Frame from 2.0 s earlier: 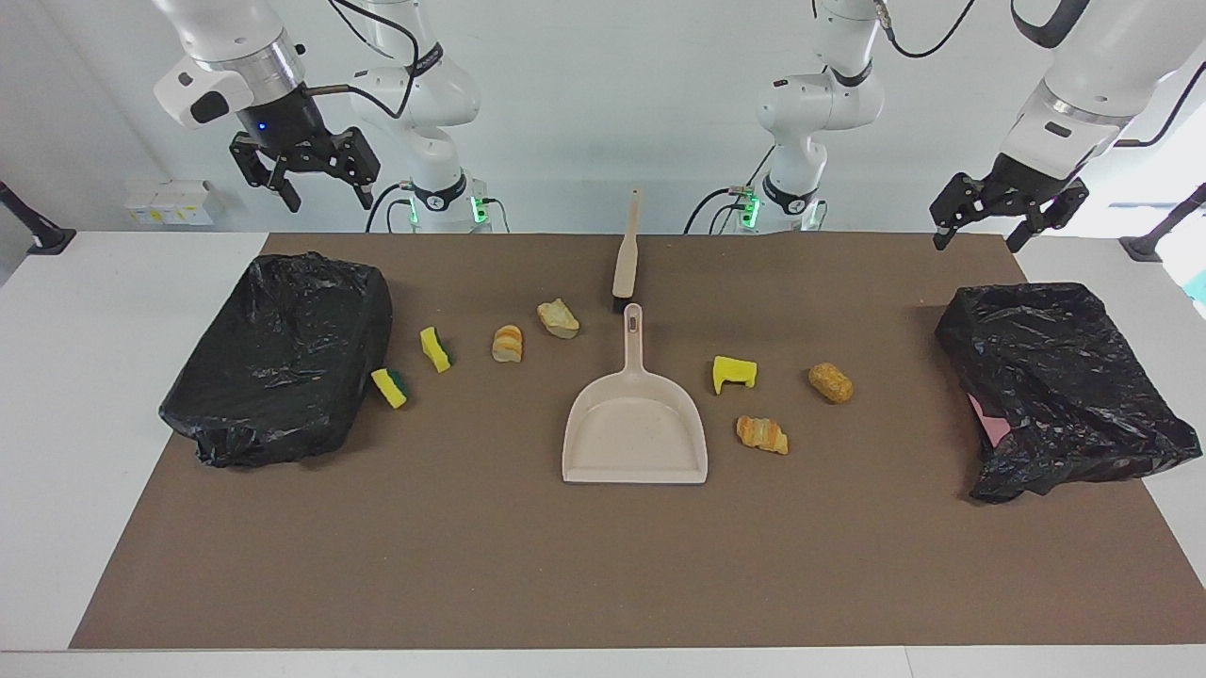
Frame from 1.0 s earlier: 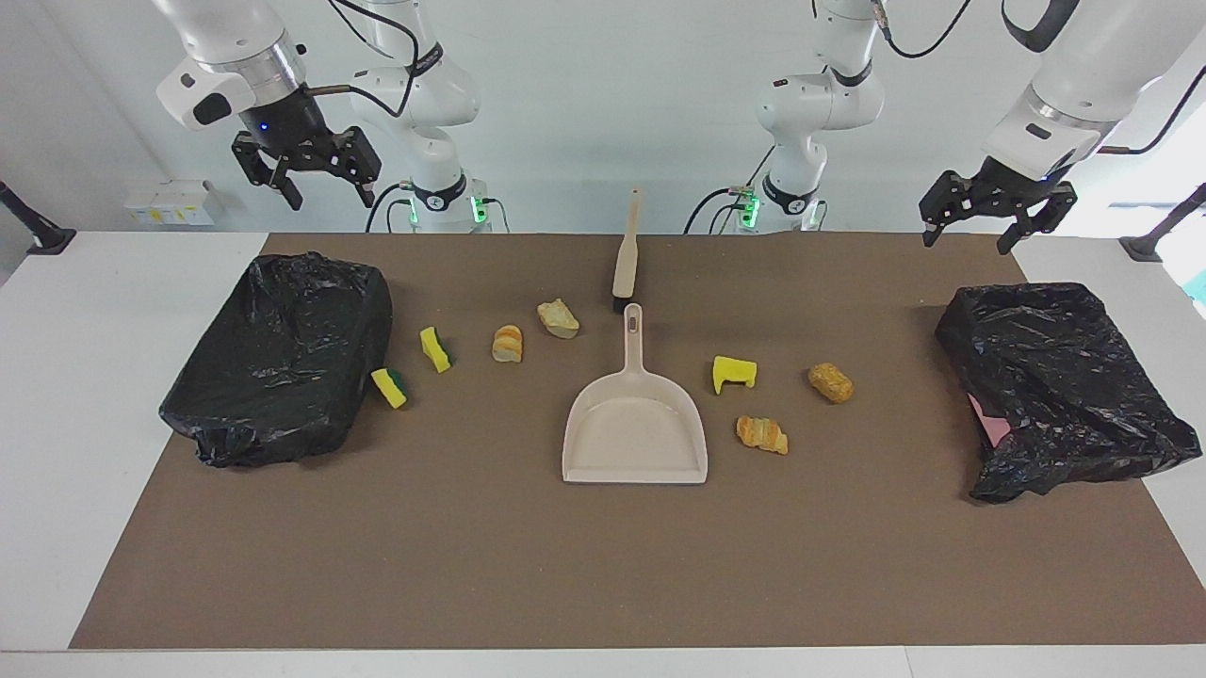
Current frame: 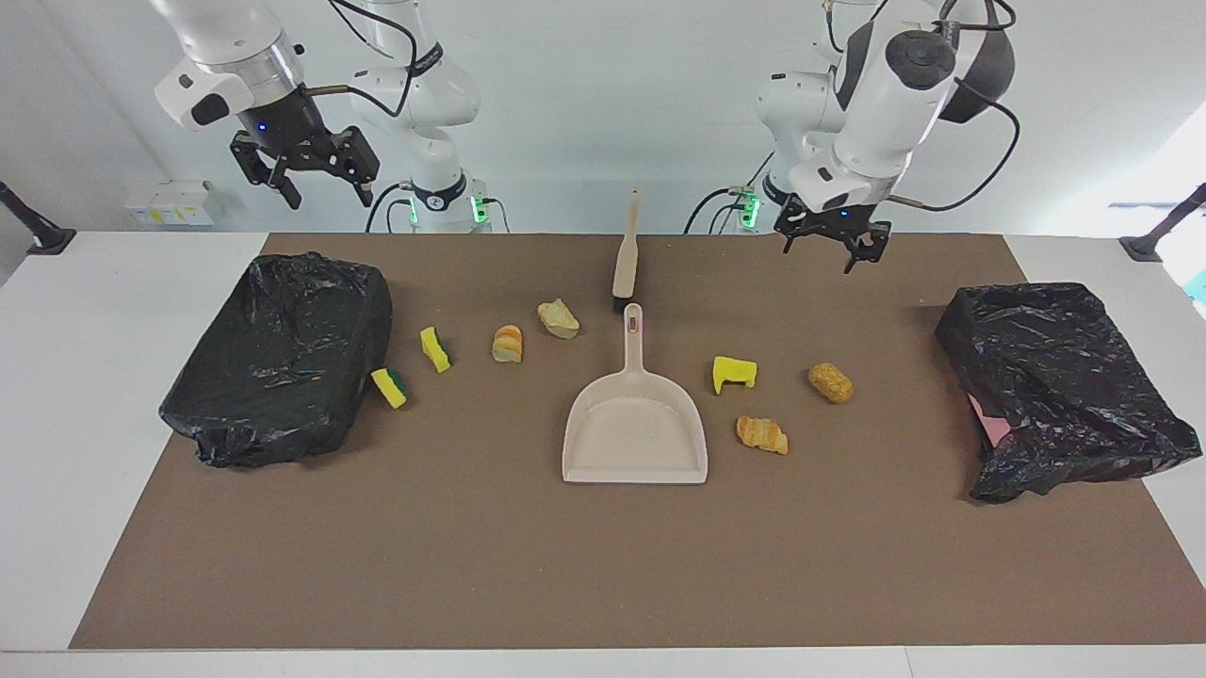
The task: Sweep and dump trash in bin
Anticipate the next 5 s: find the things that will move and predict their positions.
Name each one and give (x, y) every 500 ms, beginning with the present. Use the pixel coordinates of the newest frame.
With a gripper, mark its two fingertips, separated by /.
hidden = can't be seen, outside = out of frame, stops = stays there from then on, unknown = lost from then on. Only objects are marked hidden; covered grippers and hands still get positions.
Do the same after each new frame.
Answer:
beige dustpan: (635, 422) (635, 422) (635, 422) (635, 422) (635, 422) (635, 422) (635, 422) (635, 422) (637, 422) (635, 423) (605, 426)
beige hand brush with black bristles: (626, 260) (626, 260) (626, 260) (626, 260) (626, 260) (626, 260) (626, 260) (648, 267) (717, 290) (763, 305) (865, 341)
robot's left gripper: (793, 251)/(849, 268) (717, 235)/(766, 254) (652, 233)/(696, 249) (616, 216)/(657, 228) (615, 219)/(655, 230) (621, 221)/(650, 230) (631, 227)/(643, 230) (656, 239)/(668, 239) (700, 254)/(713, 251) (753, 269)/(765, 267) (851, 298)/(864, 296)
robot's right gripper: (300, 204)/(366, 203) (300, 204)/(366, 202) (296, 204)/(362, 203) (296, 204)/(362, 203) (344, 209)/(411, 207) (465, 274)/(528, 273) (588, 329)/(642, 326) (611, 347)/(661, 342) (623, 350)/(647, 348) (605, 352)/(623, 349) (549, 360)/(565, 351)

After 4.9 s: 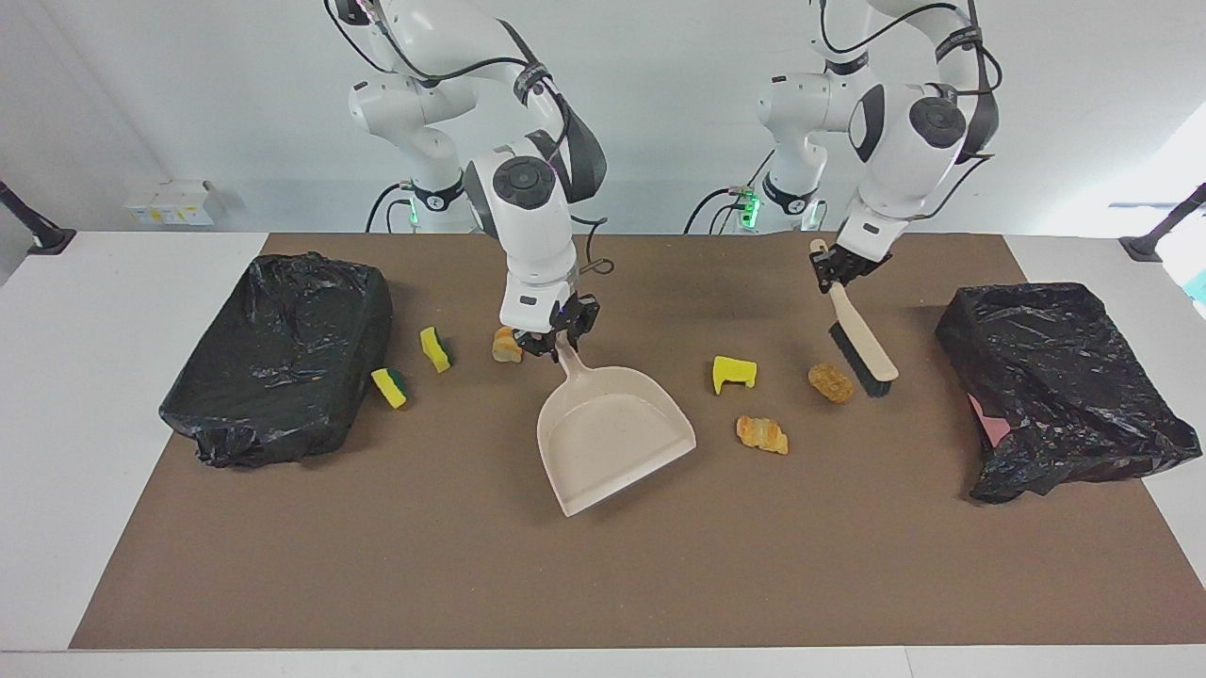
beige dustpan: (607, 428) (598, 423) (593, 419) (592, 418) (590, 416) (590, 416) (588, 415) (588, 414) (586, 414) (578, 410) (567, 405)
beige hand brush with black bristles: (857, 333) (890, 363) (885, 384) (810, 384) (770, 371) (802, 329) (750, 312) (725, 324) (705, 348) (747, 368) (808, 392)
notched yellow sponge piece: (733, 373) (733, 373) (733, 373) (733, 373) (709, 364) (709, 363) (701, 365) (677, 367) (659, 367) stops
oval brown bread roll: (829, 382) (829, 382) (822, 381) (783, 368) (747, 352) (748, 354) (738, 356) (720, 362) (696, 382) stops
robot's left gripper: (825, 290)/(838, 288) (885, 328)/(899, 327) (841, 343)/(855, 343) (769, 329)/(782, 329) (764, 318)/(777, 317) (771, 274)/(782, 271) (712, 271)/(723, 267) (684, 294)/(693, 289) (662, 316)/(671, 311) (707, 328)/(717, 323) (780, 349)/(793, 346)
robot's right gripper: (557, 358)/(573, 350) (522, 373)/(535, 361) (520, 369)/(533, 357) (520, 369)/(532, 357) (519, 368)/(531, 356) (519, 368)/(531, 356) (519, 368)/(530, 355) (517, 368)/(529, 355) (517, 368)/(529, 355) (502, 378)/(511, 364) (487, 395)/(490, 379)

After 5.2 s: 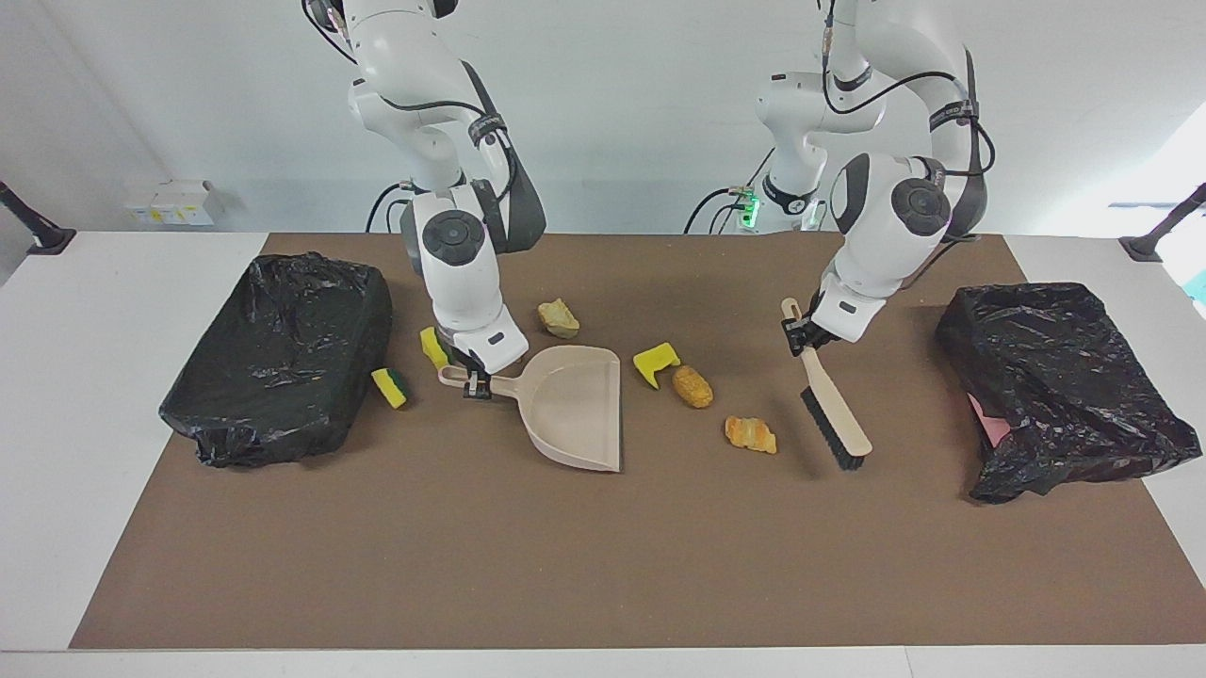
beige dustpan: (563, 403) (565, 401) (565, 401) (565, 401) (565, 401) (565, 401) (564, 402) (558, 405) (540, 409) (412, 313) (257, 291)
beige hand brush with black bristles: (829, 401) (785, 390) (716, 369) (677, 366) (606, 366) (603, 354) (629, 343) (684, 335) (677, 308) (649, 280) (648, 279)
notched yellow sponge piece: (656, 360) (655, 359) (651, 358) (643, 356) (624, 358) hidden (587, 370) (582, 373) (566, 375) (448, 277) (308, 264)
oval brown bread roll: (692, 386) (689, 385) (674, 379) (643, 378) (570, 373) (567, 375) (564, 376) (558, 378) (541, 379) (418, 281) (276, 264)
striped croissant: (750, 433) (742, 431) (686, 416) (649, 417) (578, 413) (572, 414) (569, 415) (562, 418) (543, 420) (416, 322) (274, 302)
robot's left gripper: (799, 353)/(813, 351) (748, 338)/(761, 338) (701, 317)/(714, 317) (649, 325)/(662, 325) (583, 325)/(595, 327) (581, 303)/(593, 304) (628, 306)/(641, 305) (662, 282)/(675, 281) (631, 242)/(643, 241) (631, 242)/(648, 241) (643, 272)/(685, 264)
robot's right gripper: (485, 396)/(488, 380) (486, 396)/(489, 380) (486, 396)/(489, 381) (486, 396)/(489, 381) (486, 396)/(488, 381) (485, 396)/(488, 381) (483, 397)/(486, 381) (476, 399)/(479, 383) (411, 371)/(417, 355) (305, 288)/(312, 272) (151, 259)/(161, 244)

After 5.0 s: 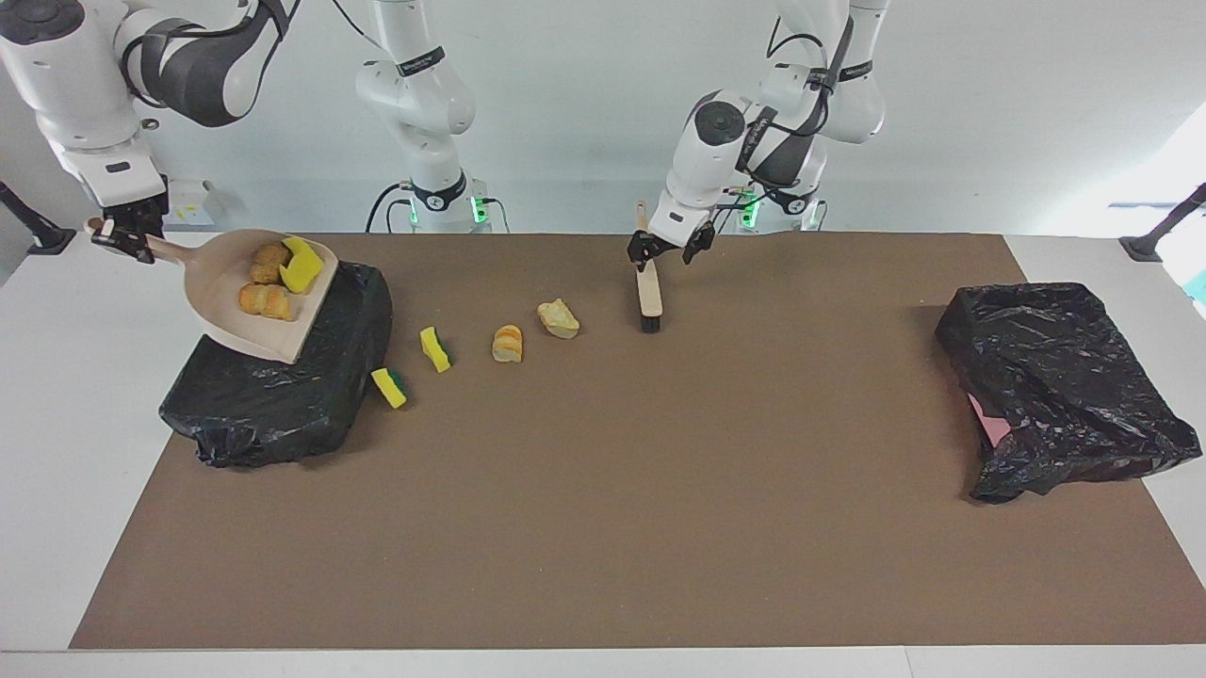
beige dustpan: (251, 290) (239, 290) (247, 286) (277, 268) (286, 267) (321, 286) (404, 313) (503, 350) (588, 389) (656, 416) (678, 424)
notched yellow sponge piece: (301, 264) (288, 271) (337, 290) (337, 284) hidden hidden (322, 290) stops
oval brown bread roll: (269, 264) (256, 269) (314, 284) (359, 283) (353, 288) hidden (352, 288) stops
striped croissant: (268, 301) (256, 307) (316, 322) (341, 317) (334, 320) hidden (334, 320) stops
robot's left gripper: (645, 274)/(687, 266) (710, 320)/(757, 312) (811, 337)/(864, 339) (905, 325)/(966, 325) (934, 272)/(997, 272) (946, 244)/(1010, 243) stops
robot's right gripper: (146, 259)/(156, 244) (137, 249)/(147, 234) (160, 239)/(168, 224) (198, 217)/(204, 202) (198, 210)/(207, 194) (233, 217)/(246, 204) (313, 234)/(329, 224) (457, 276)/(474, 269) (579, 308)/(597, 305) (647, 340)/(665, 339) (658, 349)/(675, 348)

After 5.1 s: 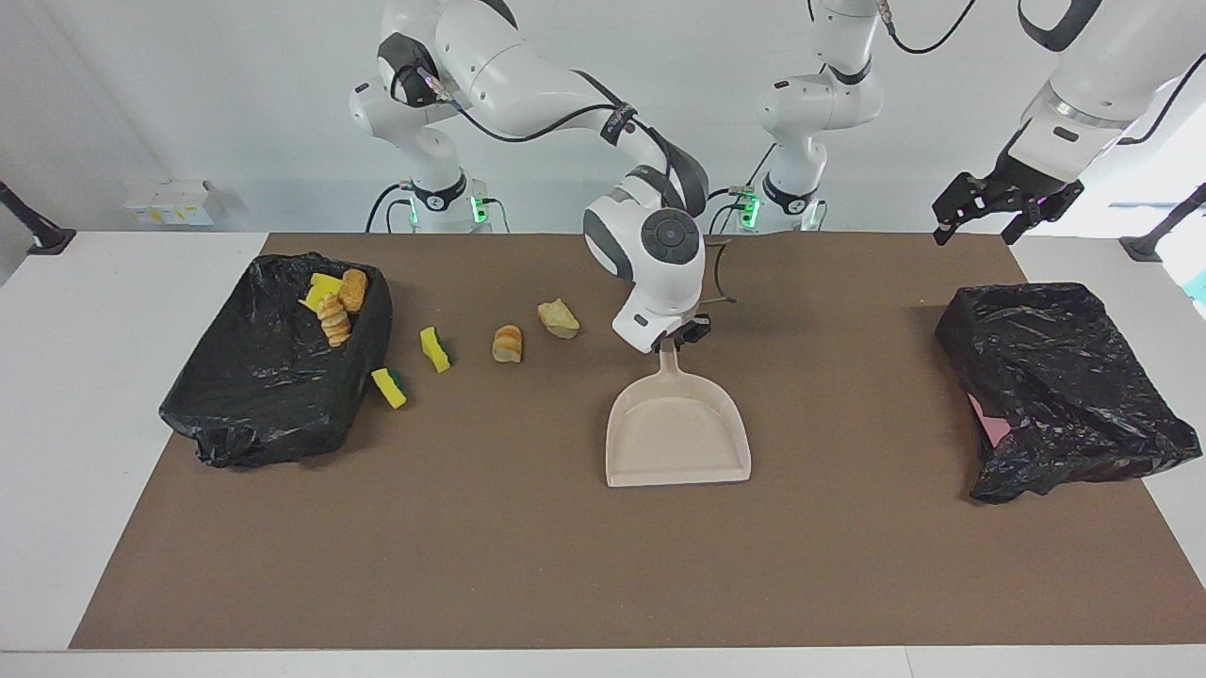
beige dustpan: (678, 424) (678, 424) (678, 424) (678, 424) (678, 424) (678, 424) (678, 424) (675, 423) (685, 423) (725, 420) (727, 386)
beige hand brush with black bristles: hidden hidden (648, 279) (648, 279) (648, 279) (648, 279) (650, 276) (615, 270) (566, 274) (514, 301) (497, 309)
robot's left gripper: (943, 239)/(1006, 238) (943, 239)/(1006, 238) (920, 243)/(985, 244) (845, 278)/(909, 284) (760, 331)/(820, 337) (681, 366)/(736, 370) (648, 359)/(698, 360) (649, 354)/(683, 355) (667, 353)/(684, 354) (736, 339)/(753, 344) (764, 298)/(780, 308)
robot's right gripper: (658, 349)/(675, 348) (646, 342)/(672, 341) (628, 313)/(659, 312) (619, 276)/(648, 274) (628, 242)/(655, 239) (633, 234)/(657, 231) (639, 230)/(651, 228) (631, 224)/(643, 223) (547, 215)/(560, 215) (499, 242)/(513, 240) (478, 260)/(491, 258)

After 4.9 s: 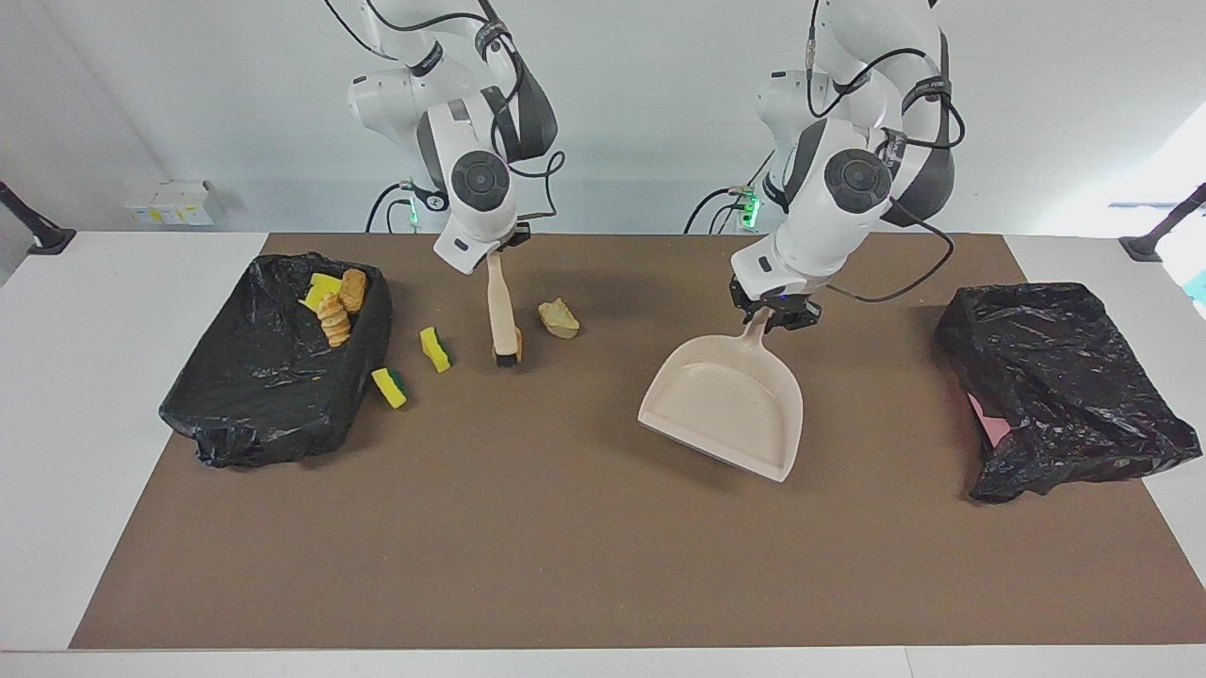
beige dustpan: (727, 397) (716, 352) (697, 309) (668, 286) (666, 295) (661, 299) (656, 304) (646, 307) stops
beige hand brush with black bristles: (501, 305) (494, 314) (494, 316) (494, 316) (494, 316) (494, 316) (494, 316) (494, 316) (494, 316) (491, 318) (462, 329)
robot's left gripper: (760, 308)/(776, 317) (767, 272)/(780, 282) (761, 258)/(770, 271) (730, 255)/(734, 267) (724, 264)/(730, 275) (722, 266)/(728, 277) (712, 273)/(718, 285) stops
robot's right gripper: (480, 254)/(494, 253) (477, 262)/(491, 260) (477, 262)/(491, 260) (477, 262)/(491, 260) (477, 262)/(491, 260) (477, 262)/(491, 260) (477, 262)/(491, 260) (477, 262)/(491, 260) (477, 262)/(491, 260) (477, 262)/(491, 260) (427, 279)/(442, 278)

